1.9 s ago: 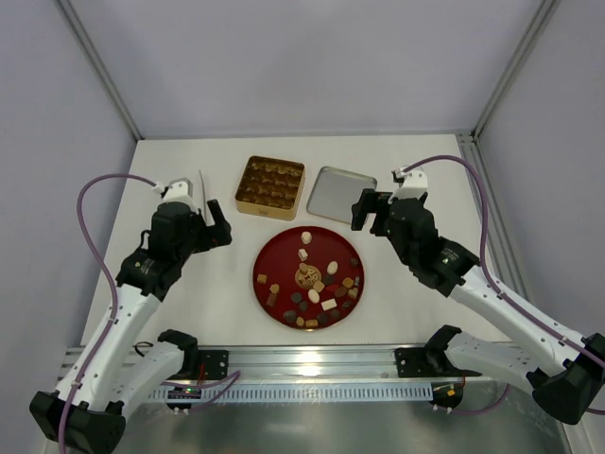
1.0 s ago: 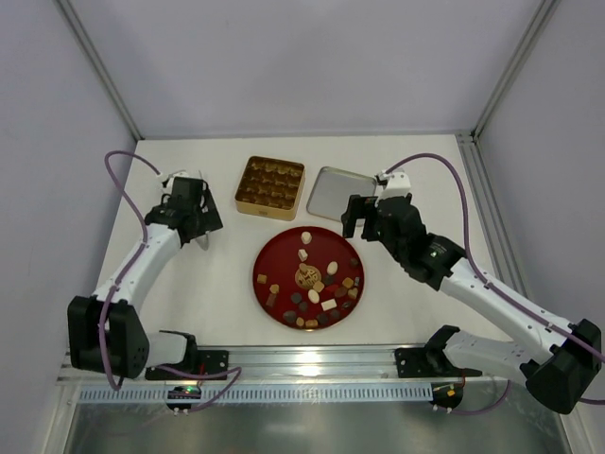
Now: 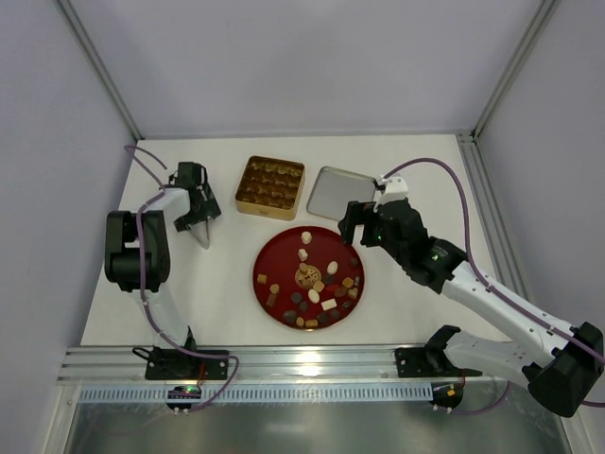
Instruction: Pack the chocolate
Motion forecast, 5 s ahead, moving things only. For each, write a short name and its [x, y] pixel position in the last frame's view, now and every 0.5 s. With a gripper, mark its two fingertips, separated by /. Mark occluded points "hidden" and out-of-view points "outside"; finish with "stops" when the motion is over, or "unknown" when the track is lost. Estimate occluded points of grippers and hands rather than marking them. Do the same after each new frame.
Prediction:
metal tongs: [199, 209] [198, 210] [193, 202] [181, 188] [201, 207] [228, 230] [262, 256] [276, 266] [281, 269] [286, 272] [288, 272]
robot's left gripper: [188, 228]/[213, 218] [189, 226]/[210, 218] [192, 226]/[203, 222] [178, 209]/[191, 204] [190, 220]/[205, 216] [221, 235]/[235, 235] [252, 262]/[266, 265] [267, 271]/[281, 274] [274, 274]/[287, 277] [277, 275]/[290, 279] [281, 276]/[294, 279]
robot's right gripper: [340, 224]/[373, 220] [340, 227]/[373, 223] [339, 228]/[372, 224] [337, 229]/[370, 225] [336, 225]/[369, 221] [337, 220]/[371, 217] [341, 222]/[375, 220] [344, 223]/[377, 222] [345, 225]/[379, 224] [347, 228]/[380, 227] [349, 230]/[382, 229]

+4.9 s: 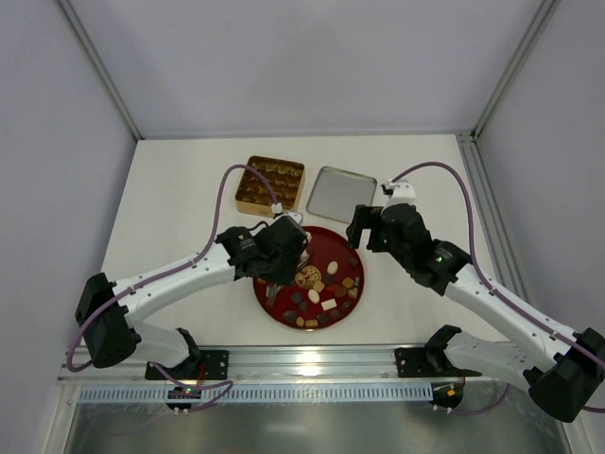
metal tongs: [287, 272] [288, 271] [288, 266] [276, 236] [253, 190] [249, 175] [250, 175] [250, 176] [250, 175] [250, 175] [256, 194]
white rectangular chocolate: [302, 254] hidden hidden [290, 215] [266, 174] hidden hidden hidden hidden hidden hidden
robot's left gripper: [280, 276]/[293, 279] [283, 276]/[293, 279] [281, 273]/[289, 275] [275, 249]/[283, 250] [243, 187]/[250, 187] [246, 175]/[253, 175] [246, 177]/[253, 177] [242, 178]/[251, 178] [242, 179]/[252, 179] [243, 177]/[254, 177] [253, 202]/[263, 203]

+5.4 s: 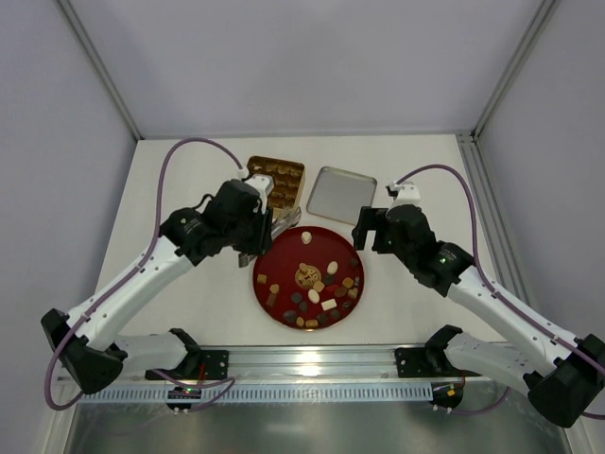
metal tongs: [269, 236] [277, 270] [281, 280] [282, 282] [283, 283] [283, 279] [276, 251] [265, 202] [261, 177] [262, 172] [262, 172]
robot's left gripper: [260, 242]/[271, 245] [267, 276]/[280, 281] [271, 281]/[284, 287] [273, 283]/[285, 289] [274, 284]/[284, 289] [275, 283]/[282, 286] [277, 266]/[285, 269] [260, 211]/[268, 212] [258, 180]/[265, 181] stops

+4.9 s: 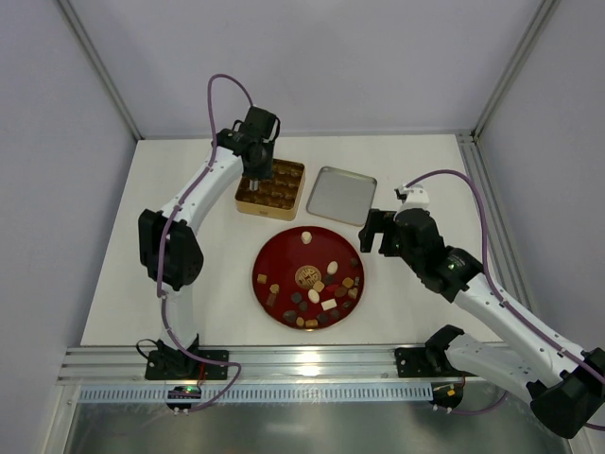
metal tongs: [262, 171] [261, 176] [260, 175] [264, 182] [279, 228] [293, 269] [299, 282] [301, 291] stops
robot's left gripper: [258, 176]/[265, 177] [256, 182]/[264, 183] [254, 182]/[265, 183] [252, 181]/[264, 182] [270, 237]/[282, 241] [286, 280]/[296, 286] [290, 290]/[301, 296] [291, 293]/[302, 300] stops

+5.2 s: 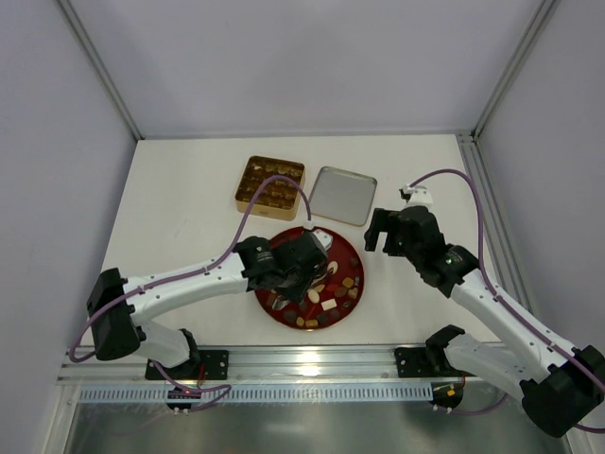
metal tongs: [303, 288] [295, 275] [276, 228] [262, 178] [267, 174] [271, 174] [272, 174] [272, 170] [272, 176] [279, 211] [281, 235]
dark chocolate: [326, 273] [318, 258] [295, 208] hidden hidden hidden hidden hidden [282, 169] stops
robot's left gripper: [295, 291]/[303, 296] [287, 281]/[295, 285] [268, 237]/[277, 239] [256, 182]/[265, 183] [262, 175]/[271, 176] [266, 181]/[274, 182] [265, 181]/[275, 183] [265, 175]/[276, 177] [262, 174]/[273, 176] [271, 217]/[282, 220] [269, 243]/[281, 246]

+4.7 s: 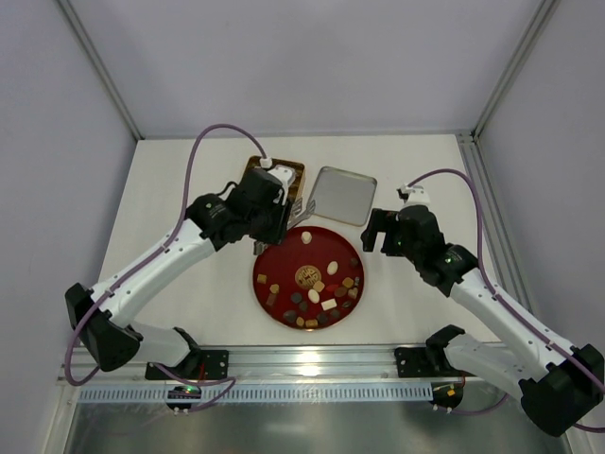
metal tongs: [284, 226] [282, 238] [285, 246] [287, 250] [288, 251] [288, 253] [288, 252] [287, 251] [284, 247] [276, 212] [277, 183]
white round chocolate: [306, 237] [306, 237] [306, 237] [306, 237] [306, 237] [306, 237] [305, 236] [304, 234] [303, 229] [295, 191] hidden
robot's left gripper: [273, 231]/[285, 235] [270, 246]/[282, 250] [276, 251]/[288, 255] [279, 252]/[291, 256] [281, 254]/[292, 258] [281, 255]/[292, 259] [282, 255]/[291, 259] [280, 254]/[288, 257] [276, 252]/[285, 255] [268, 220]/[277, 222] [269, 190]/[278, 192]

